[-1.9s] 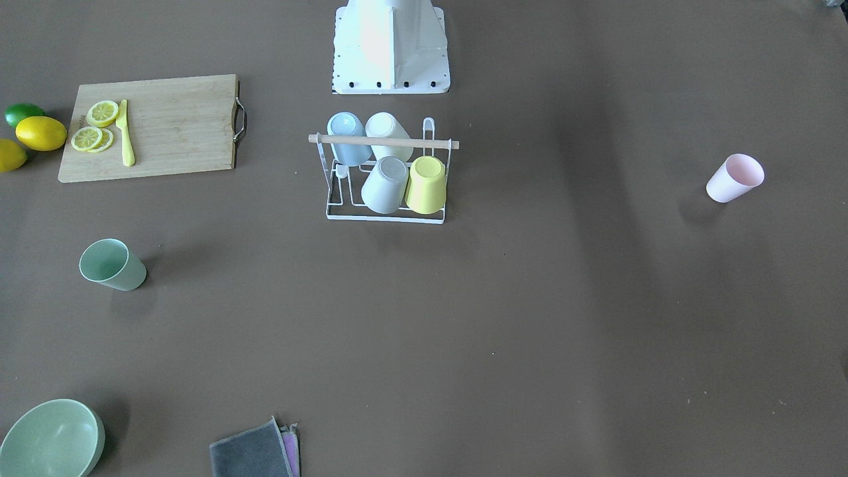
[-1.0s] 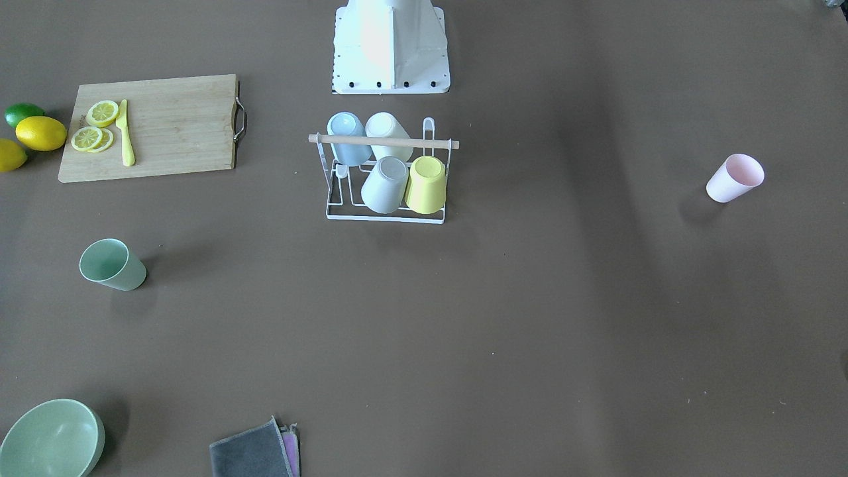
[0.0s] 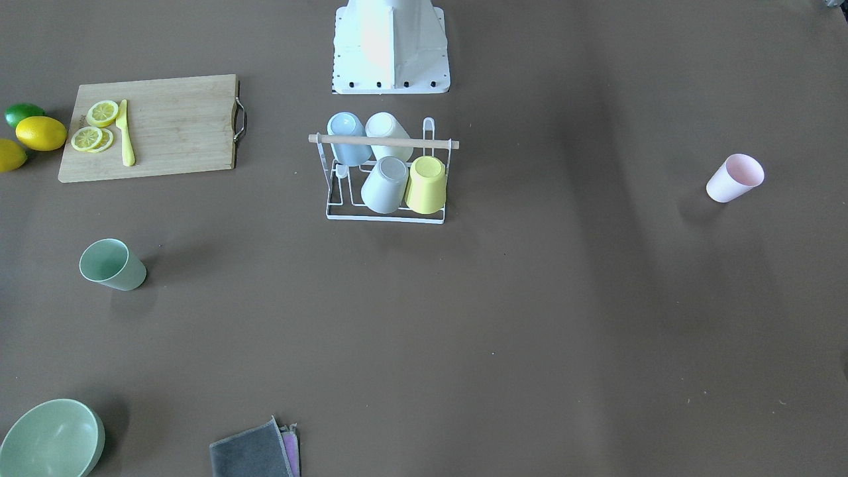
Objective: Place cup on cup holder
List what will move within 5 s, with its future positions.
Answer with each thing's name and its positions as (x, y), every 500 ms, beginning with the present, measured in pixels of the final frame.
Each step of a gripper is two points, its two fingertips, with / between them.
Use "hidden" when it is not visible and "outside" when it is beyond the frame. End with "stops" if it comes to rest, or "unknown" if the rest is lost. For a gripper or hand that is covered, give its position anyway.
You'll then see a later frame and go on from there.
robot's left gripper: outside outside outside/(839, 159) outside/(792, 181) (824, 209)/(765, 186) (757, 198)/(714, 170) (731, 195)/(699, 165) (728, 196)/(705, 161) (703, 190)/(687, 154) (711, 185)/(698, 148) (717, 185)/(705, 149)
robot's right gripper: outside outside outside outside outside outside outside outside outside (37, 211)/outside (49, 240)/outside

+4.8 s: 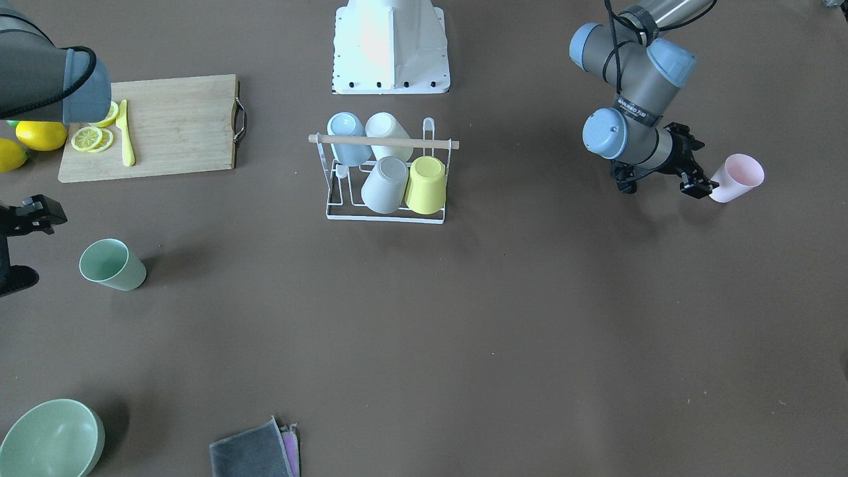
pink cup: (735, 178) (735, 178) (735, 178) (736, 178) (737, 178) (740, 177) (744, 175) (748, 173) (753, 176) (758, 182) (762, 185)
robot's left gripper: (715, 185)/(702, 148) (725, 188)/(712, 151) (733, 196)/(721, 161) (735, 199)/(724, 164) (742, 198)/(730, 162) (744, 198)/(732, 163) (752, 196)/(739, 161) (756, 193)/(745, 165) (761, 193)/(750, 167) (775, 197)/(761, 171) (770, 209)/(752, 183)
robot's right gripper: (47, 229)/outside (57, 255)/outside (103, 271)/(36, 299) (122, 254)/(64, 286) (124, 250)/(76, 284) (134, 245)/(90, 283) (140, 247)/(98, 288) (146, 249)/(109, 291) (149, 251)/(114, 292) (145, 250)/(112, 292) (142, 249)/(110, 291)

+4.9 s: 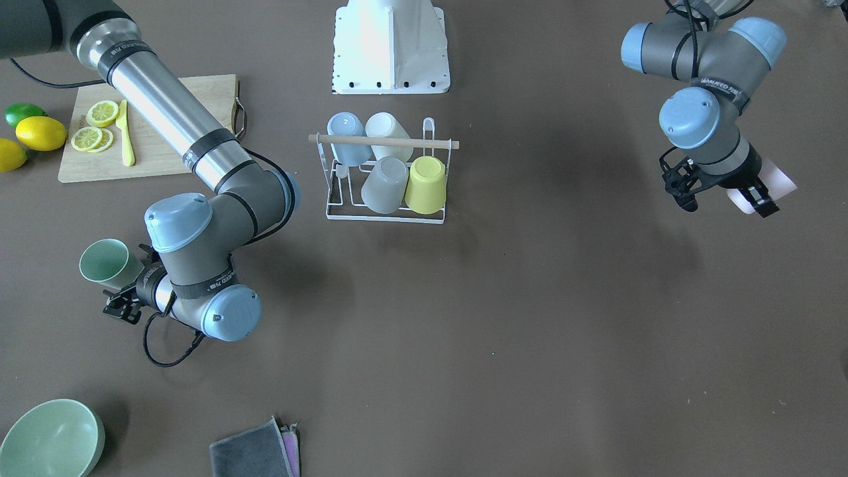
pink cup: (762, 187) (764, 173) (766, 160) (768, 146) (750, 171) (731, 196) (706, 192) (680, 179) (653, 167) (595, 139) (528, 105)
robot's left gripper: (772, 209)/(754, 183) (763, 210)/(742, 184) (795, 181)/(762, 158) (794, 170)/(754, 151) (770, 185)/(730, 164) (746, 227)/(708, 204) (731, 237)/(696, 213) (730, 229)/(693, 207) (677, 205)/(644, 183) (561, 134)/(542, 110) (500, 96)/(489, 69)
robot's right gripper: (143, 249)/(111, 291) (137, 250)/(105, 292) (136, 247)/(105, 289) (134, 244)/(103, 287) (127, 245)/(99, 286) (121, 248)/(98, 284) (113, 239)/(90, 275) (100, 226)/(73, 262) (109, 260)/(79, 294) (142, 299)/(110, 335) (145, 301)/(109, 335)

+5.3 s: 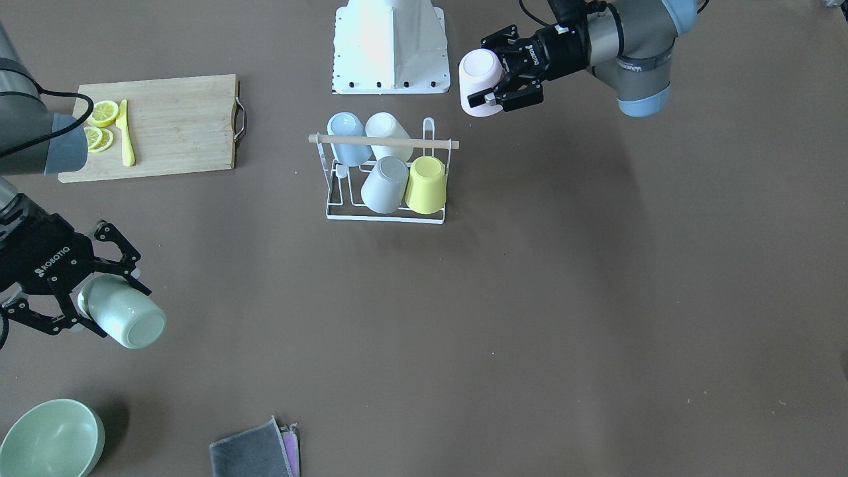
pink cup: (481, 82) (457, 82) (434, 82) (423, 87) (423, 97) (424, 106) (423, 111) (422, 115) (424, 126) (426, 138) (426, 140)
mint green cup: (122, 311) (185, 281) (248, 250) (286, 223) (304, 198) (321, 175) (331, 169) (342, 163) (341, 160) (334, 164) (332, 181)
robot's left gripper: (467, 102)/(458, 73) (437, 101)/(430, 71) (416, 101)/(412, 71) (403, 106)/(399, 77) (409, 122)/(403, 93) (409, 123)/(403, 95) (410, 127)/(404, 99) (408, 133)/(403, 105) (406, 135)/(401, 106) (410, 135)/(403, 96) (410, 128)/(402, 89)
robot's right gripper: (148, 296)/(110, 333) (188, 274)/(151, 314) (283, 244)/(254, 279) (315, 205)/(289, 241) (333, 175)/(315, 210) (334, 162)/(321, 197) (351, 152)/(341, 185) (357, 148)/(348, 180) (351, 148)/(342, 180) (342, 149)/(333, 181) (335, 139)/(323, 182)

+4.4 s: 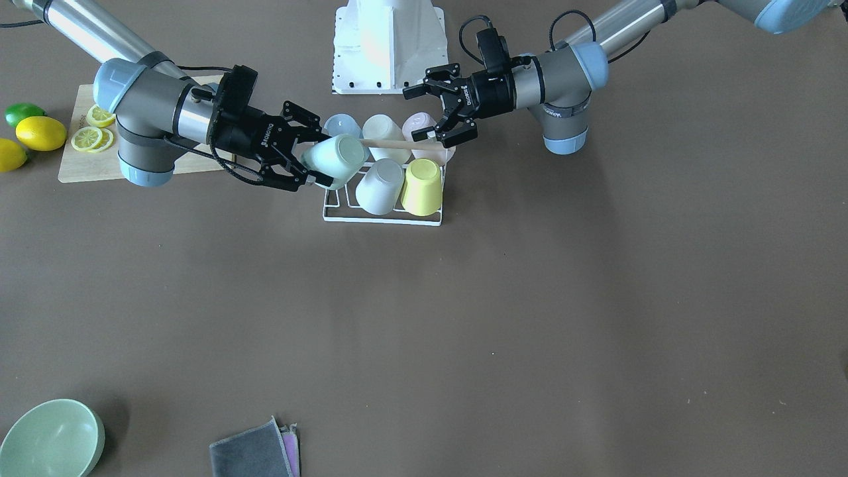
mint green cup: (334, 160) (332, 177) (331, 188) stops
robot's left gripper: (411, 135)/(403, 97) (410, 130)/(402, 90) (419, 130)/(409, 90) (472, 148)/(452, 109) (541, 193)/(510, 161) (644, 198)/(599, 176) (721, 175)/(671, 160) (830, 131)/(777, 129) outside/(837, 122) outside outside
robot's right gripper: (344, 149)/(335, 181) (337, 143)/(327, 181) (329, 135)/(316, 180) (275, 143)/(261, 190) (161, 150)/(138, 202) (68, 181)/(28, 220) outside outside outside outside outside

